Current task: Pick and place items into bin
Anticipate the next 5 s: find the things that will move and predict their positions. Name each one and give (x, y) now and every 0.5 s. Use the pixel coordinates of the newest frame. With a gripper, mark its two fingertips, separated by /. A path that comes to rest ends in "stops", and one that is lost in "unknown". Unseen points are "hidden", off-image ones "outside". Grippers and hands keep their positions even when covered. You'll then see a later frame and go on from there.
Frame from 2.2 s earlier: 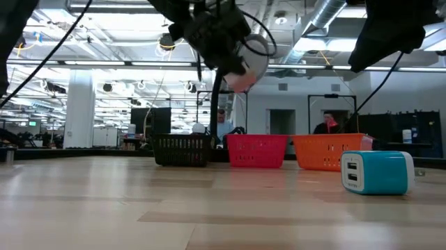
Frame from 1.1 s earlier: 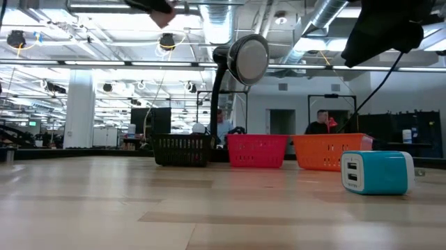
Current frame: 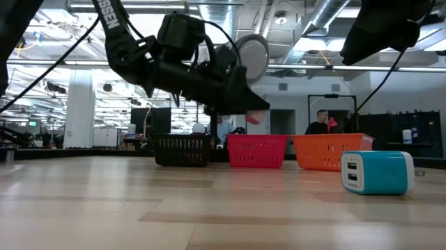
teal USB charger: (378, 172) (378, 172) (378, 172) (378, 172) (378, 172) (378, 172) (379, 172) (383, 173) (383, 173) (361, 159) (268, 99)
robot's left gripper: (260, 108)/(269, 105) (259, 132)/(268, 131) (262, 133)/(274, 133) (263, 110)/(275, 108) (250, 34)/(258, 29) (220, 34)/(227, 29) (217, 43)/(224, 40) (215, 47)/(223, 43) (215, 48)/(222, 44) (215, 48)/(222, 44) (208, 49)/(217, 47)
robot's right gripper: (344, 56)/(346, 62) (344, 56)/(346, 62) (345, 56)/(346, 63) (345, 56)/(346, 63) (371, 39)/(365, 50) (381, 139)/(361, 139) (404, 104)/(358, 122) (388, 148)/(349, 149) (402, 160)/(358, 158) (373, 181)/(353, 175) (259, 106)/(265, 101)

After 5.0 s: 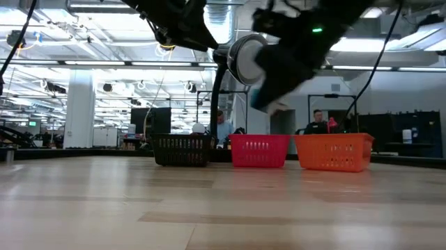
teal USB charger: (268, 99) (253, 111) (241, 117) hidden hidden hidden hidden hidden hidden hidden hidden
robot's left gripper: (208, 49)/(217, 47) (208, 51)/(215, 50) (209, 51)/(213, 51) (205, 56)/(209, 57) (204, 58)/(207, 59) (203, 59)/(206, 60) (204, 60)/(207, 61) (210, 60)/(213, 57) (233, 28)/(224, 15) (381, 46)/(382, 45) outside
robot's right gripper: (259, 106)/(265, 101) (244, 116)/(252, 115) (234, 120)/(244, 119) (237, 144)/(246, 142) (232, 151)/(246, 149) (220, 126)/(231, 123) (297, 92)/(300, 87) outside/(356, 1) outside outside outside

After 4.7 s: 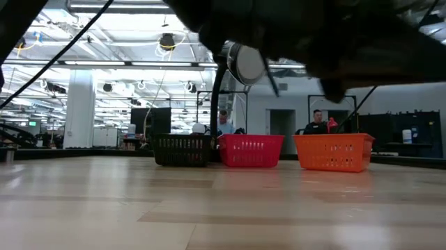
white card reader box: hidden hidden hidden hidden hidden (437, 187) (428, 186) stops
robot's left gripper: outside outside outside outside outside (416, 183)/(416, 183) (398, 138)/(398, 138) (362, 165)/(362, 165) (352, 163)/(352, 163) (393, 153)/(393, 153) (386, 161)/(386, 161)

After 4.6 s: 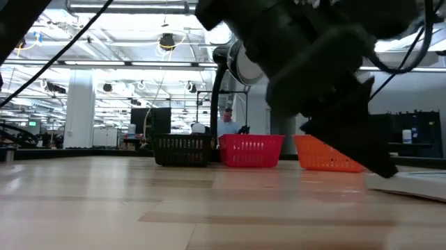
white card reader box: (431, 185) (428, 186) (424, 186) (420, 186) (417, 187) (413, 187) (410, 188) (398, 174) (375, 149) (342, 144) (312, 171)
robot's left gripper: (391, 165)/(391, 165) (390, 150)/(390, 150) (372, 172)/(372, 172) (371, 180)/(371, 180) (365, 187)/(365, 187) (371, 188)/(371, 188) (376, 189)/(376, 189) (395, 176)/(395, 176) (405, 164)/(405, 164) (391, 135)/(391, 135) (348, 104)/(348, 104)
robot's right gripper: outside outside outside outside outside outside outside outside (417, 98)/(437, 122) (396, 104)/(413, 124) (368, 118)/(384, 133)

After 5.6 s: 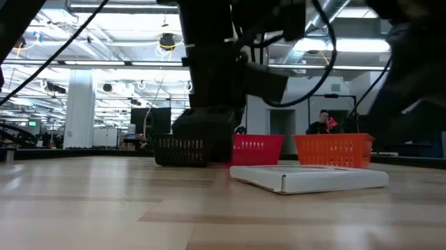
white card reader box: (308, 178) (308, 178) (308, 178) (308, 178) (307, 178) (307, 178) (314, 179) (315, 171) (314, 157) (312, 144) (324, 125)
robot's left gripper: (226, 160)/(226, 160) (182, 93)/(182, 93) (150, 16)/(150, 16) (231, 99)/(231, 99) (253, 161)/(253, 161) (242, 137)/(242, 137) (248, 146)/(248, 146) (251, 180)/(251, 180) (249, 183)/(249, 183) (248, 186)/(248, 186) (224, 121)/(224, 121)
robot's right gripper: (366, 125)/(382, 139) (400, 153)/(415, 171) (396, 150)/(411, 169) (391, 171)/(410, 189) (401, 177)/(420, 193) (383, 176)/(402, 190) (373, 175)/(391, 189) (369, 173)/(387, 188) (346, 148)/(362, 167) (298, 132)/(309, 146) (301, 78)/(305, 83)

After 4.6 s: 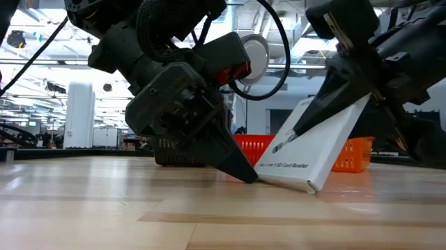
white card reader box: (312, 141) (326, 120) (341, 100) (335, 107) (321, 128) (320, 131) (320, 131) (322, 125) (325, 116) (325, 116) (328, 131)
orange plastic basket: (333, 152) (333, 152) (333, 152) (330, 152) (325, 152) (320, 152) (319, 152) (323, 152) (327, 152) (327, 152) (331, 153)
robot's left gripper: (248, 185)/(248, 185) (221, 104)/(221, 104) (222, 90)/(222, 90) (221, 90)/(221, 90) (214, 96)/(214, 96) (213, 96)/(213, 96) (213, 97)/(213, 97) (213, 97)/(213, 97) (210, 100)/(210, 100) (208, 101)/(208, 101) (202, 106)/(202, 106)
robot's right gripper: (298, 134)/(306, 145) (313, 58)/(317, 64) (345, 80)/(348, 82) (322, 109)/(325, 110) (313, 127)/(316, 128) (319, 141)/(324, 142) (318, 117)/(325, 119) (332, 121)/(335, 120) (333, 112)/(334, 113) (330, 97)/(331, 99) (328, 110)/(328, 112)

